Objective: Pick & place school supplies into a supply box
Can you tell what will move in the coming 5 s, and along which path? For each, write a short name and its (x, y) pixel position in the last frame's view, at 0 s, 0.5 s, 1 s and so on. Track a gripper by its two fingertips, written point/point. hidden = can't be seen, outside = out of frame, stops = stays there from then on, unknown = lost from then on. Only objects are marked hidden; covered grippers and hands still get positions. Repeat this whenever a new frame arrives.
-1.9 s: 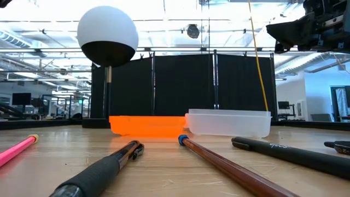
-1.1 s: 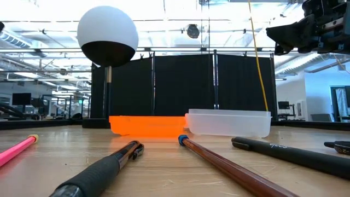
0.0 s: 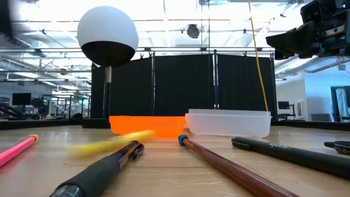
black gel pen: (97, 171) (90, 172) stops
yellow highlighter: (113, 143) (171, 141) stops
robot's left gripper: (26, 55)/(26, 55) (116, 39)/(116, 39) (187, 25)/(187, 25) (103, 10)/(103, 10) (83, 32)/(83, 32) (66, 17)/(65, 17) outside (70, 43)/(70, 43) (88, 41)/(87, 40) (90, 52)/(89, 52) (89, 53)/(89, 53)
robot's right gripper: (271, 45)/(271, 45) (271, 50)/(271, 50) (270, 42)/(270, 42) (282, 37)/(282, 37) (269, 36)/(269, 36) (269, 34)/(269, 34) (269, 33)/(269, 33) (264, 38)/(264, 38) (242, 21)/(242, 21) outside outside

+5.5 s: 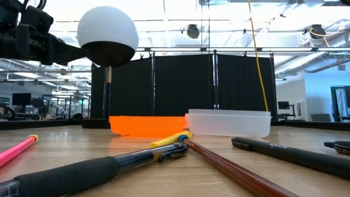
black gel pen: (343, 147) (341, 148) (336, 150) (328, 148) (302, 142) (287, 109) (222, 50) (209, 90) (220, 114) hidden hidden
robot's right gripper: outside outside outside outside outside (320, 113)/(321, 115) (219, 51)/(220, 53) (211, 86)/(213, 88) (212, 116)/(214, 117) (203, 111)/(215, 116) (211, 22)/(214, 27)

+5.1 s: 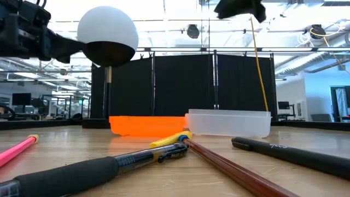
robot's left gripper: (87, 46)/(85, 46) (65, 38)/(62, 37) (80, 57)/(78, 56) (85, 64)/(84, 62) (84, 67)/(83, 65) (87, 91)/(87, 91) (102, 24)/(102, 24) (135, 3)/(135, 2) (128, 93)/(136, 88) (90, 172)/(104, 189) outside
robot's right gripper: (215, 10)/(217, 14) (227, 1)/(227, 1) (260, 9)/(260, 9) (279, 21)/(279, 21) (290, 12)/(290, 12) (289, 19)/(289, 19) (291, 16)/(291, 16) (291, 17)/(291, 17) (291, 14)/(291, 14) (291, 10)/(291, 10) (291, 15)/(291, 15)

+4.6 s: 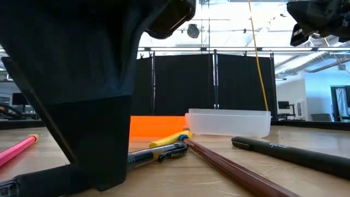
black gel pen: (90, 172) (92, 165) (131, 133) (170, 102) (205, 79) (214, 97) (213, 107) (213, 107) (211, 113) hidden hidden
brown pencil with blue cap: (240, 173) (246, 172) (263, 169) (280, 165) (294, 162) stops
robot's left gripper: (92, 184)/outside outside outside (152, 86)/(156, 83) (212, 82)/(217, 80) (211, 98)/(214, 96) (213, 108)/(217, 106) (210, 109)/(213, 108) (206, 120)/(209, 119) (210, 117)/(214, 116) (211, 112)/(225, 106)
robot's right gripper: (291, 10)/(291, 10) (291, 16)/(291, 16) (290, 18)/(290, 18) (291, 16)/(291, 16) (291, 13)/(291, 13) stops

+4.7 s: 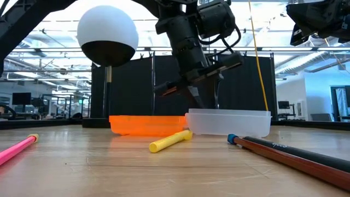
robot's left gripper: (208, 118)/(217, 115) (216, 78)/(229, 70) (128, 16)/(129, 15) outside (131, 37)/(131, 36) (97, 87)/(97, 86) (64, 109)/(63, 108) (79, 67)/(77, 66) (65, 120)/(47, 124) (58, 114)/(14, 122) (52, 141)/(12, 148)
robot's right gripper: (291, 13)/(291, 13) (291, 14)/(291, 14) (291, 20)/(291, 20) (290, 25)/(290, 25) (290, 25)/(290, 25) (290, 25)/(290, 25) (287, 27)/(287, 27) (285, 29)/(285, 29) (285, 31)/(285, 31) (285, 34)/(285, 34) (285, 29)/(285, 29)

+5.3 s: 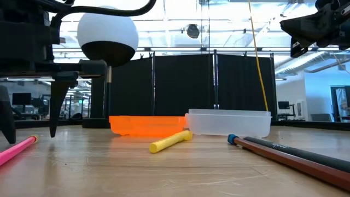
pink pencil with yellow cap: (15, 150) (15, 150) (15, 150) (15, 150) (53, 124) (100, 91) (134, 99) (168, 106) (203, 113) stops
robot's left gripper: (56, 142)/(15, 151) (50, 145)/(8, 152) (45, 147)/outside (41, 148)/(1, 153) (36, 148)/(33, 149) (98, 88)/(96, 89) (181, 60)/(180, 61) (207, 95)/(205, 96) (208, 110)/(208, 110) (206, 106)/(205, 107) (216, 103)/(206, 110)

